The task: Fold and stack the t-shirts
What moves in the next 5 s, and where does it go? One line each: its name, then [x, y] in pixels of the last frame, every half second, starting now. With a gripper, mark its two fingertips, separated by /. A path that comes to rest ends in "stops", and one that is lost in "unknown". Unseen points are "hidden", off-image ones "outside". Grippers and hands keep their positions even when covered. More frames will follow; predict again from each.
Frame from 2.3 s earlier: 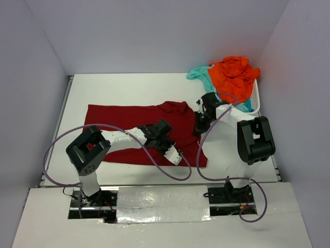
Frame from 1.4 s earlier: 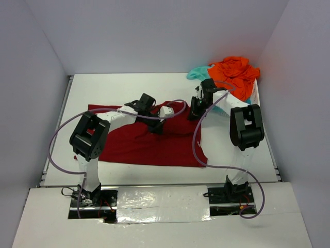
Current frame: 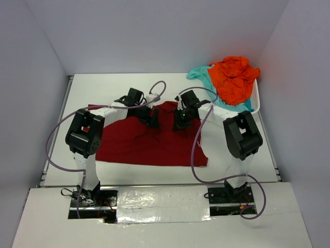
dark red t-shirt: [144, 135] [144, 135] [144, 135] [144, 136] [142, 139] [141, 143] stops
robot's left gripper: [152, 123]/[159, 127] [117, 100]/[130, 107] [73, 153]/[88, 153] [81, 154]/[81, 154] [78, 162]/[78, 162] [69, 171]/[78, 172] [89, 94]/[96, 97] [149, 133]/[155, 138] [153, 139]/[154, 141] stops
robot's right gripper: [173, 130]/[176, 130] [189, 152]/[202, 154] [192, 163]/[202, 166] [195, 157]/[206, 162] [201, 162]/[202, 162] [196, 165]/[207, 171] [194, 130]/[195, 131] [180, 135]/[183, 135] [179, 137]/[183, 137] [181, 137]/[185, 137] [185, 137]/[185, 137]

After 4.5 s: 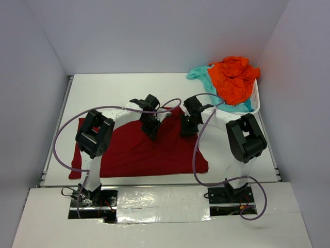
robot's left gripper: [153, 140]/[153, 140] [153, 139]/[153, 139] [151, 137]/[154, 139] [116, 95]/[126, 98] [78, 115]/[90, 113] [82, 116]/[83, 116] [79, 116]/[79, 116] [74, 123]/[87, 120] [84, 120]/[84, 120] [82, 119]/[82, 119] [74, 141]/[74, 141]
robot's right gripper: [181, 136]/[185, 136] [185, 137]/[185, 137] [181, 135]/[189, 136] [174, 104]/[182, 105] [174, 113]/[182, 115] [176, 114]/[177, 115] [177, 111]/[177, 111] [174, 113]/[174, 113] [175, 113]/[175, 113] [176, 116]/[176, 116] [186, 146]/[186, 146]

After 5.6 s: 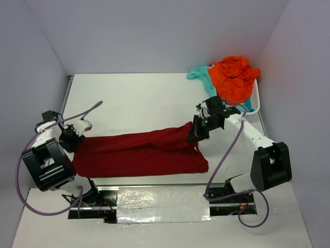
robot's left gripper: [70, 145]/[76, 151] [82, 89]/[93, 102] [161, 132]/[160, 139] [165, 144]/[164, 152] [167, 140]/[167, 147] [167, 142]/[167, 142] [161, 142]/[161, 142] [156, 153]/[156, 153] [156, 156]/[152, 164] [126, 124]/[127, 127] [76, 136]/[84, 139]
robot's right gripper: [186, 141]/[186, 141] [179, 130]/[179, 130] [177, 124]/[177, 124] [176, 124]/[176, 124] [176, 123]/[176, 123] [178, 124]/[178, 124] [184, 127]/[184, 127] [188, 151]/[188, 151] [188, 154]/[193, 156] [196, 152]/[205, 155] [196, 156]/[200, 157]

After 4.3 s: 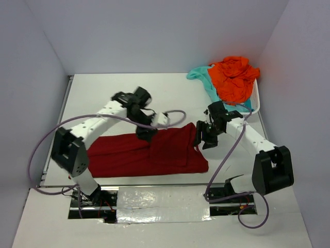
dark red t-shirt: [140, 154] [140, 154] [135, 150] [130, 128] [130, 121] [130, 120] [130, 120] [131, 119] [131, 117] [132, 118] [135, 119]
robot's left gripper: [152, 134]/[151, 142] [74, 133]/[86, 138] [73, 140]/[73, 140] [73, 142]/[73, 142] [81, 142]/[82, 142] [67, 134]/[76, 134] [63, 129]/[72, 128] [62, 126]/[72, 125] [67, 126]/[76, 125] [59, 125]/[70, 124] [63, 126]/[73, 125]
robot's right gripper: [193, 146]/[202, 148] [195, 154]/[203, 157] [195, 153]/[195, 153] [176, 92]/[176, 92] [175, 78]/[186, 85] [174, 92]/[183, 100] [179, 97]/[183, 104] [174, 85]/[174, 85] [172, 91]/[179, 103] [133, 152]/[141, 157] [115, 161]/[122, 167]

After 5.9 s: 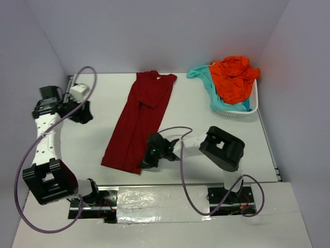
dark red t-shirt: [139, 122] [145, 126] [150, 130] [152, 129] [152, 121] [152, 112] [152, 111] [152, 111] [152, 111] [152, 111] [153, 114]
robot's left gripper: [86, 114]/[93, 117] [137, 144]/[131, 155] [138, 175]/[127, 182] [134, 180]/[133, 181] [137, 154]/[137, 154] [134, 118]/[134, 118] [136, 112]/[136, 112] [131, 108]/[133, 112] [126, 96]/[129, 102] [132, 141]/[129, 152] [135, 136]/[133, 145]
robot's right gripper: [139, 167]/[139, 167] [166, 178]/[167, 179] [167, 181]/[171, 181] [167, 180]/[168, 181] [169, 159]/[169, 159] [169, 129]/[169, 129] [170, 123]/[170, 123] [175, 108]/[178, 111] [170, 120]/[175, 121] [168, 138]/[176, 140] [165, 138]/[172, 141]

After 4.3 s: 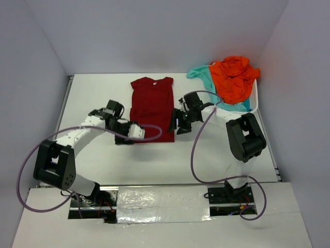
dark red t-shirt: [152, 111] [152, 111] [154, 117] [156, 124] [157, 139] [157, 137] [157, 135] [157, 134] [157, 133] [158, 131] [158, 130]
robot's left gripper: [132, 133]/[130, 144] [135, 135]/[132, 146] [134, 139]/[134, 139] [133, 145]/[133, 145] [132, 152]/[132, 152] [133, 126]/[133, 126] [137, 116]/[137, 116] [129, 92]/[137, 98] [142, 111]/[142, 111] [137, 107]/[138, 107] [120, 104]/[134, 106]
robot's right gripper: [168, 132]/[176, 134] [166, 138]/[174, 141] [169, 140]/[169, 140] [172, 151]/[172, 151] [177, 165]/[177, 165] [177, 135]/[177, 135] [176, 123]/[178, 123] [183, 104]/[188, 106] [171, 121]/[171, 121] [173, 116]/[173, 116] [177, 100]/[183, 103]

